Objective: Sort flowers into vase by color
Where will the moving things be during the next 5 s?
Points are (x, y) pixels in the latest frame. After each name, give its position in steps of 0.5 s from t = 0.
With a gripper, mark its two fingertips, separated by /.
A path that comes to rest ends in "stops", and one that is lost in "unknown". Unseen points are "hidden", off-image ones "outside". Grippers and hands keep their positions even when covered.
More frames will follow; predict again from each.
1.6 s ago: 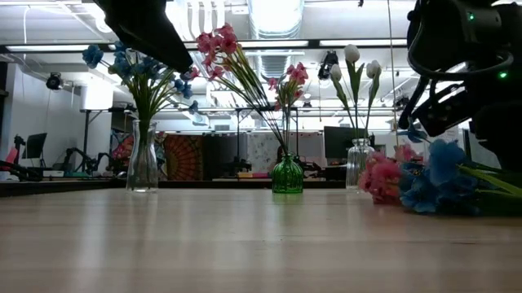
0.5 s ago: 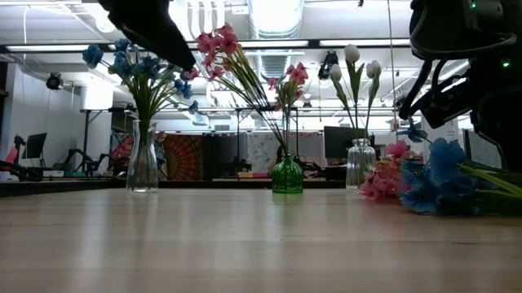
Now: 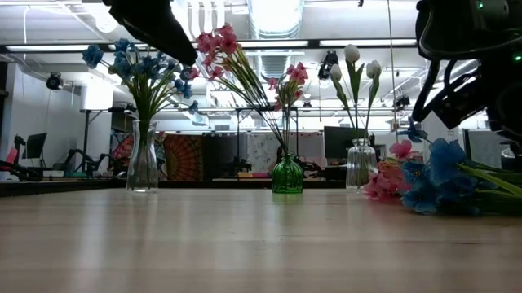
pink flower bunch: (415, 177) (414, 177) (412, 161) (373, 68) (322, 16) (300, 42) (298, 52) (296, 55) (295, 58) (293, 62) (293, 64)
robot's right gripper: outside outside outside (398, 84)/(398, 84) (316, 10)/(316, 10) (298, 34)/(298, 34) (298, 46)/(298, 46) (293, 53)/(293, 53) (290, 55)/(290, 55) (288, 63)/(288, 63) (288, 66)/(288, 66)

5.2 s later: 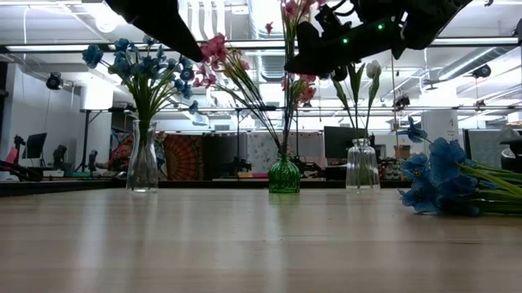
pink flower bunch: (294, 65) (298, 71) (308, 71) (317, 70) (324, 70) (331, 70) (336, 70) stops
robot's left gripper: (199, 59)/(201, 60) (199, 59)/(201, 60) (199, 60)/(201, 60) (199, 60)/(201, 60) (199, 60)/(201, 60) (199, 60)/(201, 60) (199, 60)/(201, 60) (199, 60)/(201, 60) (199, 60)/(201, 60) (199, 61)/(200, 61) (138, 71)/(134, 56)
robot's right gripper: (287, 66)/(289, 68) (287, 73)/(297, 78) (297, 77)/(310, 83) (311, 71)/(324, 80) (319, 69)/(332, 80) (341, 75)/(354, 86) (349, 61)/(361, 76) (354, 46)/(365, 66) (358, 44)/(369, 67) (391, 51)/(406, 73) (423, 42)/(438, 67)

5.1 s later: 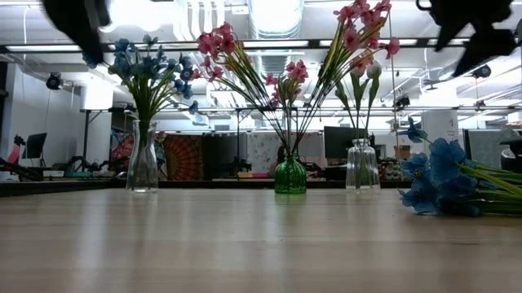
blue flower bunch: (462, 181) (462, 181) (462, 181) (461, 180) (459, 178) (457, 120) (458, 10) hidden hidden hidden (329, 3)
robot's left gripper: (106, 63)/(97, 44) (46, 10)/outside outside outside outside outside outside outside outside outside outside
robot's right gripper: (439, 50)/(456, 72) (485, 92)/(499, 109) outside/(520, 133) outside outside (520, 180)/(514, 180) outside outside outside outside outside

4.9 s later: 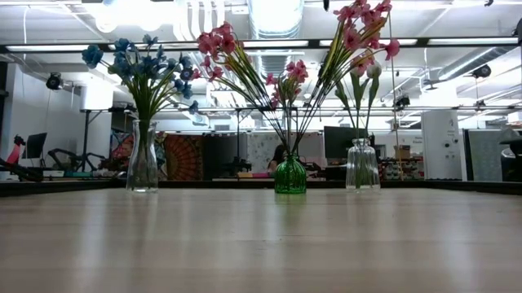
blue flower bunch: (326, 2) (341, 7) (275, 16) (222, 19) (169, 22) (128, 28) (136, 26) (151, 12) (129, 24) (124, 26) (126, 32)
robot's left gripper: outside outside outside outside outside (138, 43)/(139, 43) (141, 46)/(142, 46) outside (142, 20)/(142, 20) (138, 33)/(139, 33) (138, 37)/(138, 37)

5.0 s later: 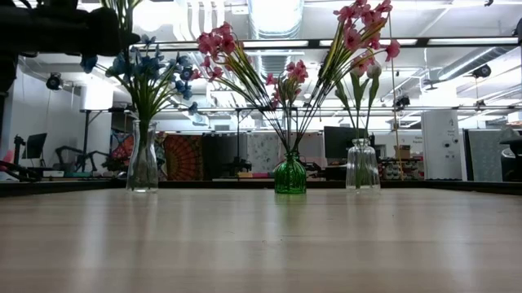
blue flower bunch: (126, 32) (128, 42) (129, 49) (129, 54) (129, 59) (128, 64) (127, 65) (127, 64) (128, 63) (129, 62) (131, 60)
robot's left gripper: (138, 37)/(138, 37) (142, 45)/(143, 45) (141, 52)/(141, 52) (143, 53)/(143, 52) (138, 61)/(141, 61) (136, 63)/(142, 62) (127, 65)/(140, 64) (121, 61)/(137, 59) (122, 47)/(142, 46) (123, 38)/(143, 33) (126, 21)/(145, 15)

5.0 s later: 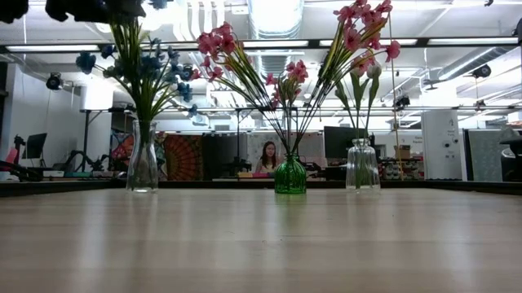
blue flower bunch: (131, 60) (130, 63) (129, 65) (129, 67) (129, 67) (129, 67) (129, 67) (129, 67) (129, 67) (129, 67) (125, 74)
robot's left gripper: (126, 21)/(145, 15) (118, 16)/(137, 8) outside outside outside outside outside outside outside outside (124, 22)/(124, 22)

